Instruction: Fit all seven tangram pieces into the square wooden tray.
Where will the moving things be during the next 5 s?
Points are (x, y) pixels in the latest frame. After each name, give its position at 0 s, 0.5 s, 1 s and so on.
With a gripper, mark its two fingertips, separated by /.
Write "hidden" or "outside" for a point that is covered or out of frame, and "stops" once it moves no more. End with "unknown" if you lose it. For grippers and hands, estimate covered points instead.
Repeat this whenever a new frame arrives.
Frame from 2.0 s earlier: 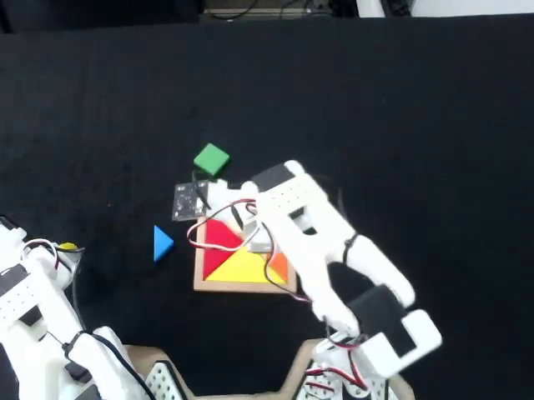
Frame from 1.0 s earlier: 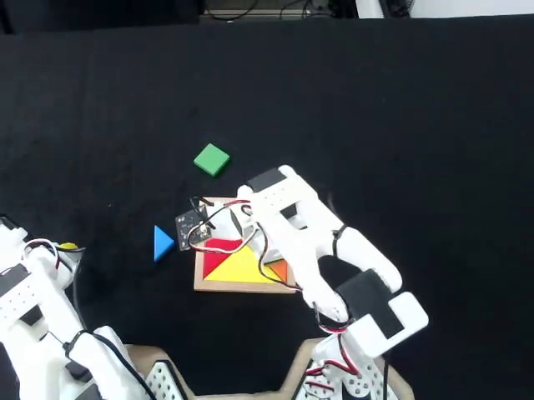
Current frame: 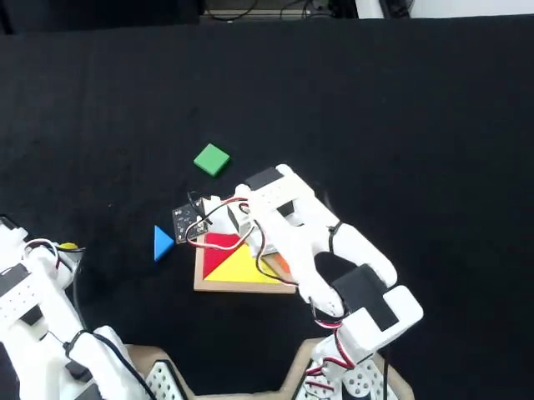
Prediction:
small brown triangle: (269, 258) (266, 256) (264, 253) (262, 252) (260, 252) (259, 251) (259, 247) hidden hidden hidden hidden
right gripper: (267, 252)/(264, 238) (265, 249)/(263, 234) (262, 246)/(261, 231) (257, 245)/(255, 230) (251, 246)/(249, 231) (248, 242)/(247, 227) (255, 238)/(255, 223) (262, 252)/(259, 238) (267, 257)/(264, 243) (269, 252)/(265, 239) (268, 251)/(265, 238)

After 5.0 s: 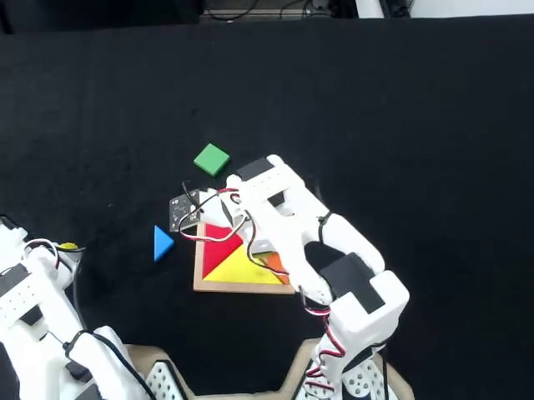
small brown triangle: hidden (260, 248) (255, 243) (254, 240) stops
orange parallelogram: (278, 257) (277, 256) (272, 251) stops
right gripper: (268, 251)/(265, 238) (256, 244)/(256, 231) (251, 239)/(252, 226) (248, 236)/(250, 222) (249, 231)/(251, 218) (248, 229)/(250, 215) (246, 227)/(249, 213) (239, 228)/(241, 215) (237, 234)/(239, 221) stops

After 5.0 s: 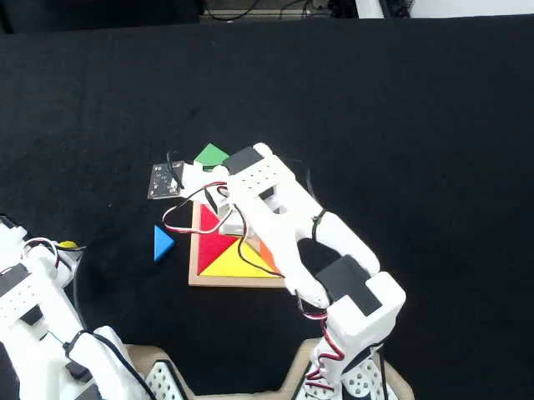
left gripper: (60, 269)/(72, 255) (60, 269)/(72, 255) (60, 269)/(72, 255) (60, 269)/(72, 255) (60, 269)/(72, 255) (60, 269)/(72, 255) (60, 269)/(72, 255) (60, 269)/(72, 255) (82, 264)/(100, 251) (110, 257)/(136, 245) (138, 250)/(172, 239)
right gripper: (239, 235)/(240, 222) (226, 234)/(229, 220) (225, 228)/(229, 215) (231, 213)/(235, 200) (236, 217)/(239, 203) (250, 219)/(252, 206) (241, 224)/(244, 211) (247, 234)/(249, 221) (255, 222)/(259, 210) (264, 204)/(272, 194) (272, 187)/(285, 177)

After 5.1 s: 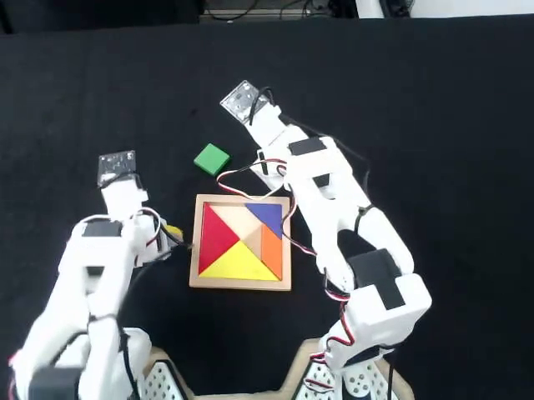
small blue triangle: hidden hidden (161, 244) (158, 245) (155, 246) (154, 247) (153, 247) (151, 247) (146, 245) hidden hidden
left gripper: (143, 248)/(179, 238) (147, 242)/(180, 235) (149, 239)/(180, 234) (149, 240)/(177, 236) (150, 241)/(174, 239) (149, 241)/(173, 241) (148, 240)/(172, 243) (147, 240)/(168, 244) (144, 238)/(162, 242) (148, 222)/(163, 229) (208, 203)/(209, 218)
right gripper: (274, 183)/(287, 174) (274, 183)/(287, 174) (274, 183)/(287, 174) (273, 184)/(287, 175) (273, 184)/(286, 175) (273, 184)/(286, 175) (273, 184)/(286, 175) (273, 184)/(286, 175) (273, 184)/(286, 175) (312, 153)/(328, 148) (373, 138)/(389, 141)

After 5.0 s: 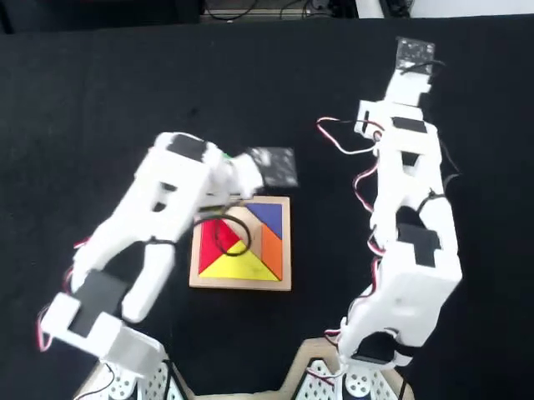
small blue triangle: hidden hidden hidden hidden (214, 222) (214, 224) (210, 219) (207, 214) stops
left gripper: (208, 203)/(209, 218) (219, 208)/(218, 225) (219, 210)/(217, 227) (219, 212)/(219, 228) (219, 212)/(221, 229) (220, 212)/(222, 228) (215, 208)/(218, 223) (211, 202)/(215, 217) (207, 187)/(214, 201) (157, 154)/(172, 164) (101, 212)/(123, 213)
right gripper: (373, 138)/(389, 141) (376, 132)/(392, 135) (376, 132)/(392, 135) (376, 132)/(392, 135) (376, 132)/(392, 135) (376, 132)/(392, 135) (376, 132)/(392, 135) (376, 132)/(392, 135) (376, 132)/(392, 135) (369, 133)/(385, 135) (323, 136)/(341, 133)

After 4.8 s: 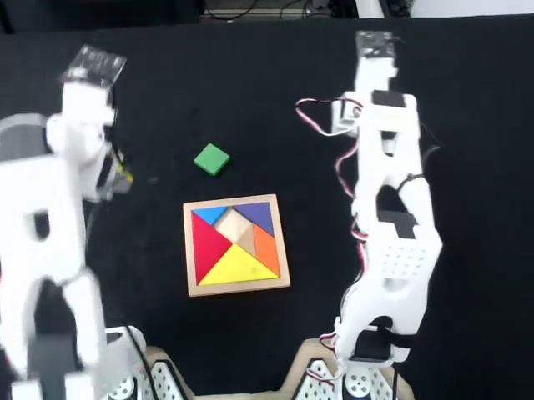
left gripper: (102, 183)/(123, 188) (100, 254)/(123, 250) (72, 263)/(90, 252) (88, 257)/(107, 246) (96, 253)/(115, 242) (97, 252)/(116, 242) (98, 252)/(117, 242) (100, 252)/(120, 242) stops
right gripper: (351, 134)/(368, 134) (279, 139)/(300, 131) (213, 165)/(236, 150) (207, 167)/(231, 151) (205, 171)/(229, 154) (205, 174)/(225, 158) (208, 173)/(226, 158) (215, 170)/(233, 156) (222, 180)/(241, 166) (228, 213)/(246, 199) (231, 233)/(249, 218)

